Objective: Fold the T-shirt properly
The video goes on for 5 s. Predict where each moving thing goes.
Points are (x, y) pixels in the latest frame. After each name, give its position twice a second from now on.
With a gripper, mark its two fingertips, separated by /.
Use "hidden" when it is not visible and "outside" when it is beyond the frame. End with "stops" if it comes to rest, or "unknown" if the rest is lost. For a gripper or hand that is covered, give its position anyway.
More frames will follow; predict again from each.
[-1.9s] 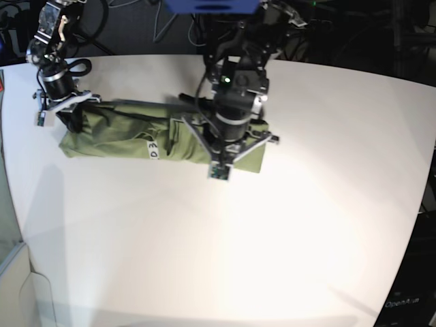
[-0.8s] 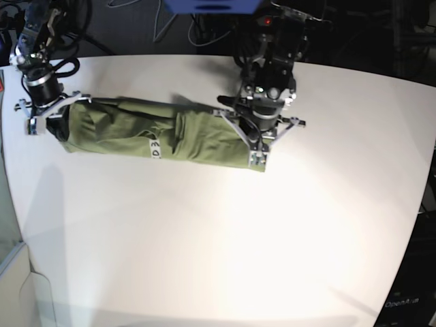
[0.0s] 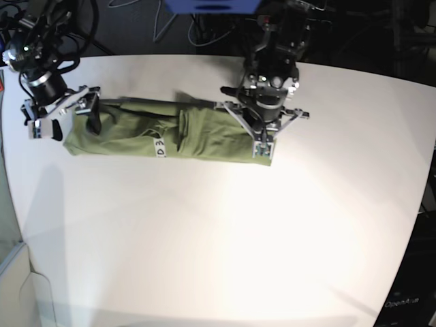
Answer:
olive green T-shirt: (170, 131) (173, 129) (173, 129) (175, 129) (176, 132) (183, 134) (198, 132) (210, 133) (219, 134) (222, 142) (222, 142)
robot's right gripper: (96, 137)/(64, 140) (101, 132)/(67, 132) (103, 128)/(72, 127) (106, 128)/(91, 129) (106, 134)/(103, 134) (119, 135)/(115, 137) (151, 124)/(148, 126) (181, 136)/(178, 139) (220, 128)/(217, 131) (242, 144)/(239, 147) (242, 143)/(239, 147)

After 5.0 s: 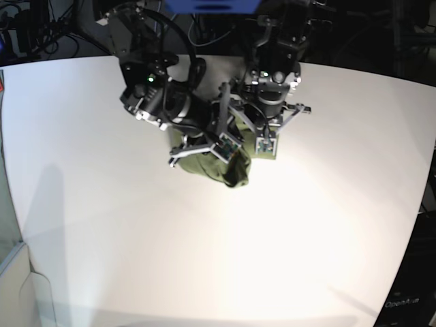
robot's left gripper: (256, 133)/(256, 133) (260, 148)/(260, 148) (289, 138)/(289, 138) (298, 138)/(298, 138) (297, 138)/(297, 138) (290, 137)/(290, 137) (296, 134)/(296, 134) (291, 139)/(291, 139) (291, 134)/(291, 134) (292, 135)/(292, 135) (293, 132)/(293, 132)
robot's right gripper: (242, 143)/(239, 147) (243, 146)/(240, 150) (241, 145)/(239, 148) (241, 144)/(238, 148) (244, 133)/(241, 136) (253, 126)/(245, 137) (263, 115)/(244, 144) (255, 123)/(251, 130) (222, 149)/(222, 149) (233, 129)/(232, 129) (263, 125)/(263, 125)

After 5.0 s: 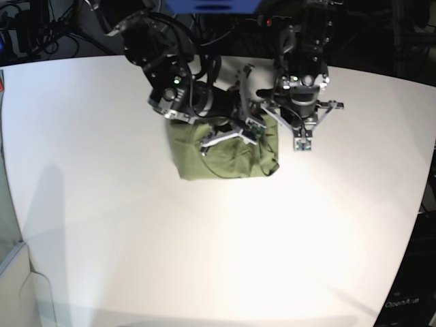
olive green T-shirt: (224, 146) (224, 146) (225, 147) (221, 150) (214, 154) (215, 149) (224, 155) (227, 159) (222, 167) (215, 176) (217, 176)
robot's left gripper: (293, 132)/(293, 132) (293, 117)/(293, 117) (282, 114)/(282, 114) (272, 139)/(272, 139) (272, 169)/(272, 169) (255, 188)/(255, 188) (284, 239)/(284, 239) (292, 159)/(292, 159) (270, 183)/(270, 183) (269, 204)/(268, 204) (296, 183)/(296, 183)
robot's right gripper: (263, 125)/(263, 125) (252, 131)/(252, 132) (224, 155)/(224, 156) (177, 170)/(177, 170) (164, 173)/(164, 174) (186, 128)/(186, 129) (214, 115)/(214, 116) (198, 117)/(197, 118) (196, 108)/(195, 108) (176, 123)/(176, 123) (163, 147)/(163, 148)

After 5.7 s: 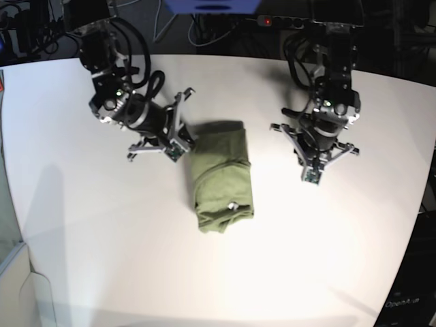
robot's left gripper: (303, 165)/(303, 165) (314, 159)/(313, 159) (317, 170)/(317, 170) (293, 201)/(292, 201) (271, 221)/(271, 221) (251, 221)/(251, 220) (241, 204)/(241, 204) (233, 211)/(233, 210) (235, 213)/(235, 213) (244, 215)/(244, 215) (243, 223)/(243, 223)
robot's right gripper: (191, 147)/(191, 147) (206, 129)/(206, 129) (198, 154)/(198, 154) (226, 162)/(225, 162) (230, 153)/(229, 154) (229, 156)/(229, 156) (229, 156)/(228, 156) (226, 152)/(226, 152) (227, 147)/(227, 148) (227, 147)/(227, 147) (215, 147)/(215, 148)

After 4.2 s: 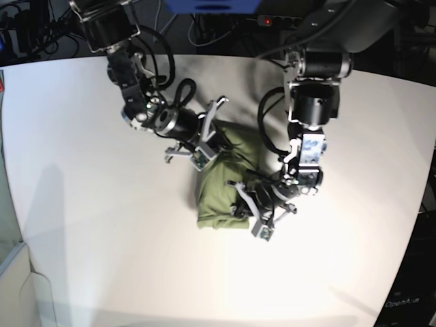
robot's left gripper: (242, 215)/(241, 215) (241, 219)/(241, 219) (248, 234)/(247, 233) (296, 204)/(296, 204) (308, 107)/(308, 107) (285, 58)/(285, 58) (274, 20)/(274, 20) (275, 19)/(275, 19) (277, 17)/(277, 17) (288, 28)/(287, 28) (278, 23)/(278, 23)
robot's right gripper: (227, 147)/(227, 147) (225, 147)/(225, 148) (212, 147)/(212, 147) (189, 139)/(189, 140) (160, 83)/(160, 84) (135, 45)/(134, 45) (125, 11)/(125, 11) (136, 5)/(136, 5) (149, 10)/(149, 10) (140, 10)/(140, 10) (127, 9)/(125, 8)

